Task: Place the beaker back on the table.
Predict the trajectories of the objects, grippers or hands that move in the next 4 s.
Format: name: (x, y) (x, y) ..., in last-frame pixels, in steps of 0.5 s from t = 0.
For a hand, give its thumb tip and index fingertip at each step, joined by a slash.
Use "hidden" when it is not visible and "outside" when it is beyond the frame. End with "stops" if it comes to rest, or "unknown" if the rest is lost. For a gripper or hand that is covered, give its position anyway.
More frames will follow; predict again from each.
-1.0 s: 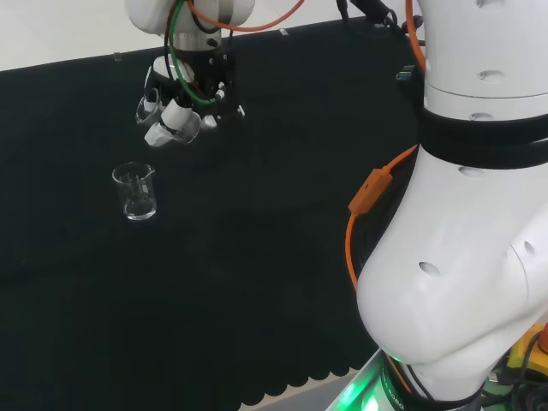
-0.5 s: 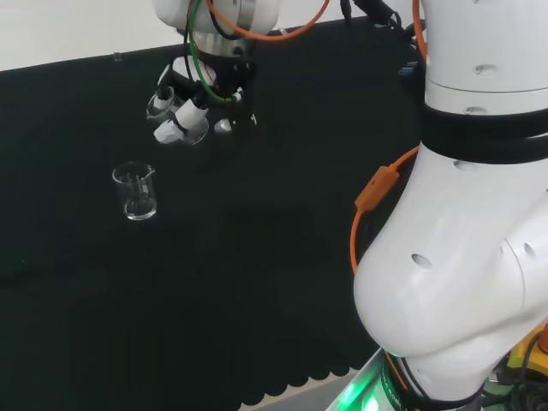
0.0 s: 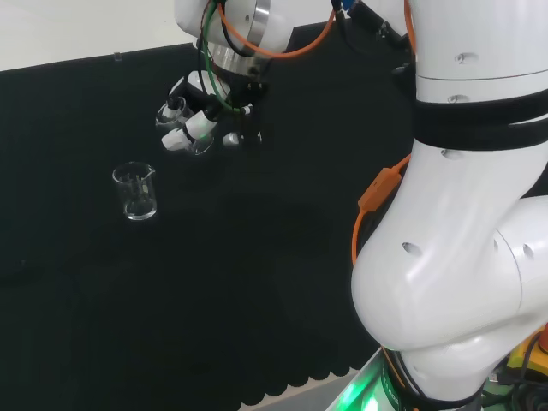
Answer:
clear glass beaker: (185, 128) (183, 133) (179, 139) (180, 143) (187, 147) (191, 151) stops
white and black robot hand: (166, 143)/(167, 113) (164, 147)/(166, 118) (160, 150)/(164, 123) (161, 153)/(165, 127) (168, 158)/(173, 131) (171, 161)/(176, 134) (176, 160)/(181, 130) (182, 155)/(188, 121) (186, 150)/(192, 115)

